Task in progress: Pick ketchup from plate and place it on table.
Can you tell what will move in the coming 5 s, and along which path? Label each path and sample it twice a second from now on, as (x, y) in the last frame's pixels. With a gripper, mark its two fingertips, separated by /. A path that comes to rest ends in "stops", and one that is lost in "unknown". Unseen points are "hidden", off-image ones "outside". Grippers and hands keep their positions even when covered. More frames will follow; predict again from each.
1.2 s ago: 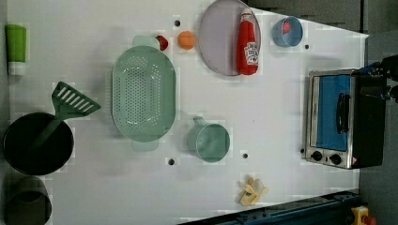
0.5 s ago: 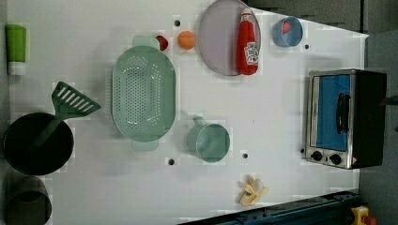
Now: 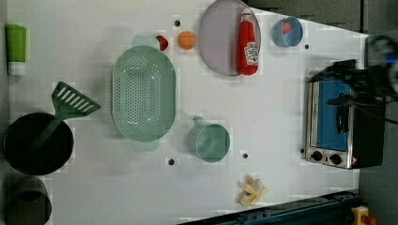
red ketchup bottle: (248, 45) (248, 45) (248, 45) (248, 45) (248, 43) (250, 40) (260, 39) (287, 37) (344, 41) (349, 74) (311, 101)
black robot gripper: (309, 80)/(328, 101) (275, 76)/(294, 88) (256, 63)/(276, 71) (245, 55)/(263, 61) (236, 53)/(253, 57) (235, 51)/(252, 54) (245, 51)/(261, 54) (270, 47)/(286, 51) (323, 49)/(339, 54) (329, 83)/(344, 87) (294, 109)/(311, 113)

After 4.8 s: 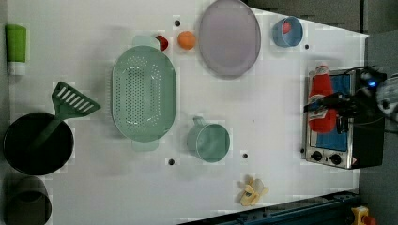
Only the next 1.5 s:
red ketchup bottle: (322, 101) (296, 105) (277, 112) (266, 111)
black robot gripper: (304, 109)/(320, 112) (280, 113)/(297, 117) (268, 118)/(285, 122) (270, 112)/(290, 120)

